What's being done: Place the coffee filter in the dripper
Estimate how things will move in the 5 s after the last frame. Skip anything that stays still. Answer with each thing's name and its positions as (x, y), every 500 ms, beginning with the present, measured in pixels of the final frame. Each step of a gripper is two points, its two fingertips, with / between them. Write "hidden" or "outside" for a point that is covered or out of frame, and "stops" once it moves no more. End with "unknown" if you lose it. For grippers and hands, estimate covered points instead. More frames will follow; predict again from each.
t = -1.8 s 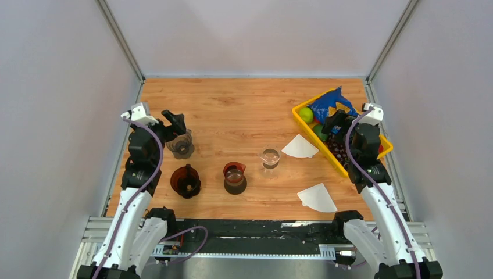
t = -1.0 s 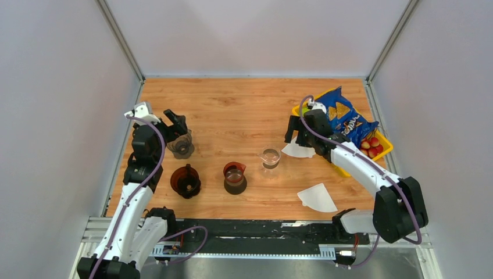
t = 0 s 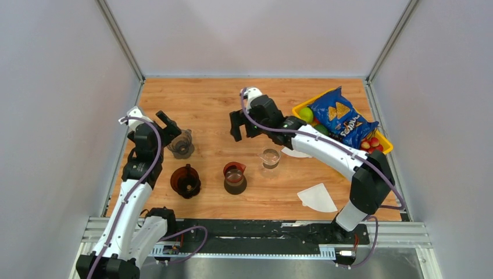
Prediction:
brown coffee dripper: (186, 182) (186, 182) (186, 182) (193, 174) (232, 125) (255, 128) (267, 142) (269, 144) (272, 146) stops
robot's left gripper: (155, 135)/(173, 122) (147, 145)/(164, 129) (144, 147)/(160, 130) (144, 148)/(160, 130) (143, 145)/(159, 128) (153, 134)/(169, 119) (156, 135)/(173, 120) stops
robot's right gripper: (233, 131)/(253, 123) (199, 157)/(213, 144) (192, 173)/(199, 165) (190, 173)/(191, 172) (226, 120)/(226, 120) (274, 119)/(275, 119) (276, 135)/(276, 135) (279, 136)/(279, 136) (279, 139)/(285, 138) (281, 130)/(304, 131) (321, 149)/(343, 161)

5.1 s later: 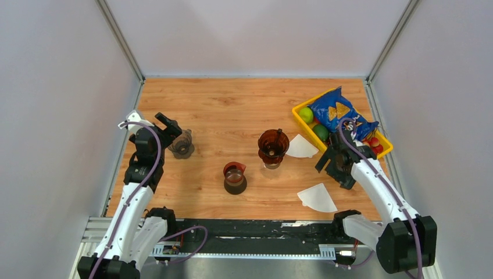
white paper coffee filter: (317, 198) (317, 198) (316, 196) (313, 189) (314, 169) (306, 134) (288, 116) (263, 116) (257, 115) stops
robot's left gripper: (157, 135)/(174, 121) (157, 135)/(174, 121) (156, 135)/(173, 121) (155, 135)/(172, 121) (157, 134)/(174, 121) (180, 117)/(198, 114) (224, 109)/(235, 116) (249, 119)/(255, 125) (254, 124)/(254, 124) (252, 125)/(252, 125) (250, 125)/(250, 125)
robot's right gripper: (320, 171)/(340, 184) (318, 189)/(332, 200) (315, 190)/(327, 199) (315, 185)/(318, 187) (316, 165)/(318, 166) (319, 126)/(322, 127) (274, 108)/(276, 107) (257, 111)/(258, 110) (257, 109)/(259, 108) (254, 109)/(268, 105) (266, 121)/(285, 114)

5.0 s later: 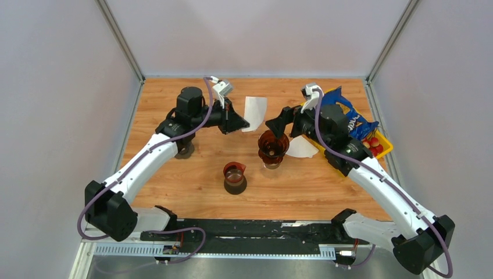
white paper coffee filter: (255, 113) (254, 100) (255, 99) (256, 101) (255, 99) (254, 102) (251, 102) (253, 112) (254, 123) (255, 128) (253, 130)
robot's left gripper: (249, 124)/(249, 124) (248, 111)/(248, 111) (249, 114)/(249, 114) (249, 115)/(249, 115) (246, 111)/(246, 111) (246, 112)/(246, 112) (241, 120)/(251, 130) (233, 121)/(245, 134) (234, 123)/(245, 139) (244, 124)/(250, 142) (239, 111)/(248, 131)
robot's right gripper: (267, 122)/(286, 115) (262, 115)/(271, 113) (257, 111)/(262, 108) (255, 108)/(258, 105) (255, 108)/(258, 105) (257, 105)/(257, 104) (254, 102)/(254, 102) (257, 113)/(257, 113) (258, 124)/(258, 124) (256, 129)/(256, 129) (255, 135)/(255, 135)

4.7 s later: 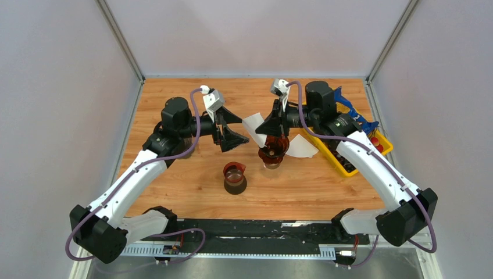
white paper coffee filter: (255, 129) (251, 132) (250, 135) (250, 137) (247, 135) (241, 125) (239, 125) (240, 126) (243, 131) (246, 138) (247, 138)
robot's left gripper: (242, 121)/(249, 139) (239, 113)/(247, 135) (243, 127)/(246, 142) (248, 135)/(248, 135) (247, 133)/(247, 133) (237, 124)/(237, 124) (235, 123)/(235, 123) (235, 124)/(235, 124) (237, 126)/(237, 126) (242, 132)/(242, 132) (243, 135)/(243, 135)
robot's right gripper: (256, 130)/(256, 130) (254, 135)/(254, 134) (254, 134)/(254, 134) (253, 135)/(253, 134) (252, 130)/(258, 120) (260, 123)/(278, 110) (258, 124)/(275, 111) (254, 127)/(270, 113) (251, 134)/(263, 118) (250, 140)/(257, 125) (250, 144)/(252, 134)

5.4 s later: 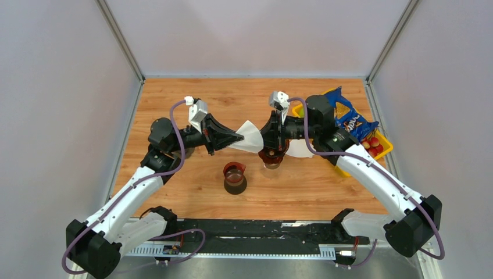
white paper coffee filter: (248, 137) (248, 132) (252, 114) (257, 97) (256, 97) (252, 103) (248, 109) (243, 112) (243, 111) (243, 112) (248, 113)
robot's left gripper: (244, 136)/(244, 136) (241, 128)/(245, 139) (226, 109)/(241, 122) (239, 106)/(255, 115) (239, 107)/(257, 115) (228, 104)/(249, 109) (225, 101)/(247, 104) (238, 106)/(238, 107) (235, 108)/(235, 108) (234, 110)/(234, 110) (234, 112)/(239, 113)
robot's right gripper: (250, 141)/(250, 141) (250, 137)/(250, 137) (259, 110)/(259, 110) (257, 105)/(257, 105) (254, 106)/(254, 106) (251, 110)/(251, 110) (245, 116)/(245, 116) (247, 115)/(247, 115) (252, 111)/(252, 111) (256, 109)/(256, 109) (257, 108)/(257, 108)

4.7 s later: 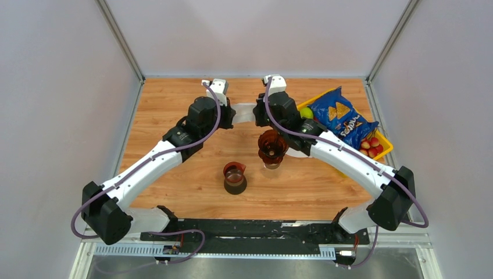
white paper coffee filter: (243, 113) (252, 113) (267, 122) (276, 127) (274, 138) (273, 139) stops
robot's left gripper: (234, 111)/(234, 111) (235, 116)/(252, 123) (235, 116)/(252, 127) (218, 115)/(238, 120) (216, 115)/(236, 119) stops
robot's right gripper: (255, 109)/(255, 109) (261, 110)/(261, 110) (276, 121)/(276, 121) (283, 127)/(283, 127) (281, 140)/(281, 140) (281, 141)/(281, 141) (278, 138)/(283, 138) (281, 128)/(289, 128) (270, 133)/(275, 133) (270, 144)/(273, 144) (269, 149)/(272, 149)

